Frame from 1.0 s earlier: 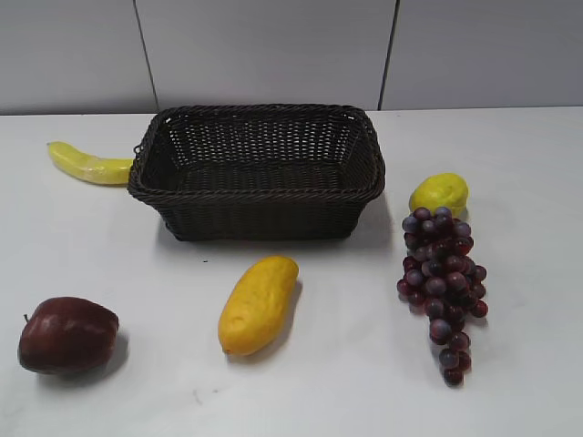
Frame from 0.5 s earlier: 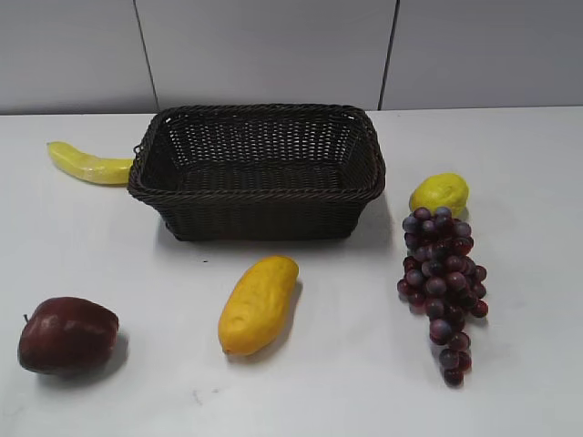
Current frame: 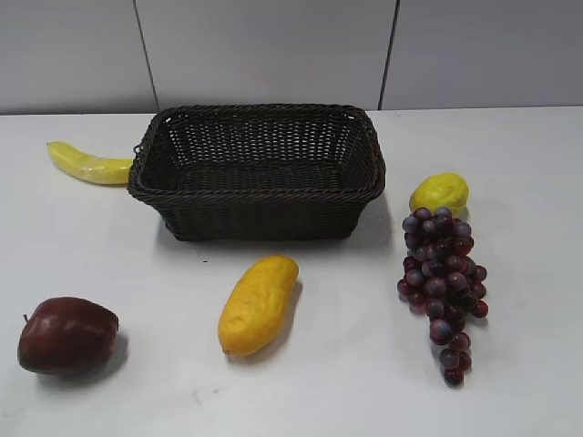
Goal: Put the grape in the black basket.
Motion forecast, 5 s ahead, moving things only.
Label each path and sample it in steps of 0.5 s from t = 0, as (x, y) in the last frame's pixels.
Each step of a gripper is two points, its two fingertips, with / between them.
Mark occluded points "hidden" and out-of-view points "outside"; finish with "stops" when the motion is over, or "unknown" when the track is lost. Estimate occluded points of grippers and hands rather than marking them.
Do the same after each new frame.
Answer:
bunch of purple grapes: (443, 280) (443, 280) (443, 280) (444, 282) (446, 285) (456, 273) (461, 208) (424, 35) (327, 72) (307, 123) (290, 169)
robot's right gripper: outside outside (557, 281)/outside (479, 235)/(526, 233) (442, 274)/(488, 271) (458, 287)/(475, 284) (484, 187)/(498, 185) outside (311, 59)/(322, 58) (295, 116)/(321, 112) (332, 78)/(378, 72)

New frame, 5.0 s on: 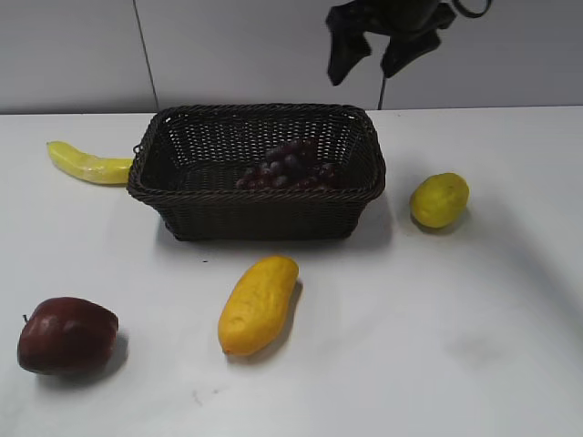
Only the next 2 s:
robot's right gripper: (344, 75)/(391, 70) (496, 77)/(540, 78) outside outside outside

